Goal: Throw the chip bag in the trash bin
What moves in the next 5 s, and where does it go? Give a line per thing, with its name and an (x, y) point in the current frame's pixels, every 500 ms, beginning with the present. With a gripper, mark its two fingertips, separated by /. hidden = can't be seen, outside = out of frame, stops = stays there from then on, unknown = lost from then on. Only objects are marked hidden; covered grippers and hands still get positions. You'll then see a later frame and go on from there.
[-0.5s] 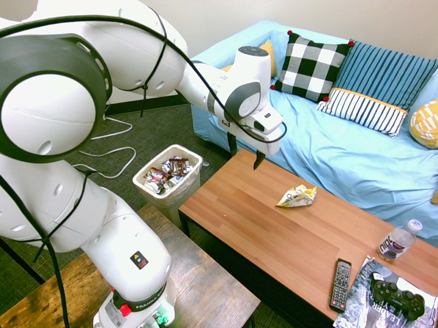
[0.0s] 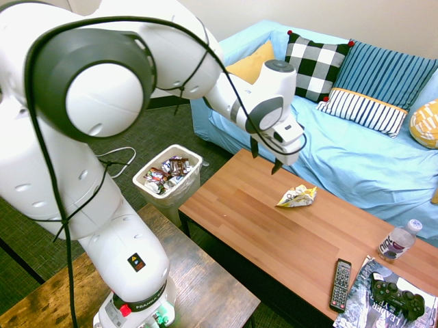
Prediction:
yellow and white chip bag: (298, 197) (298, 197) (298, 197) (298, 197) (298, 197) (297, 198) (295, 189) (264, 154) (217, 139) (189, 155) (172, 164)
gripper: (272, 170)/(255, 155) (303, 180)/(291, 163) (309, 193)/(300, 177) (307, 203)/(298, 186) (305, 207)/(297, 191) (302, 205)/(298, 195) (301, 199)/(300, 197) (271, 149)/(271, 149) (209, 126)/(209, 126) (180, 144)/(180, 144) (172, 156)/(172, 156)

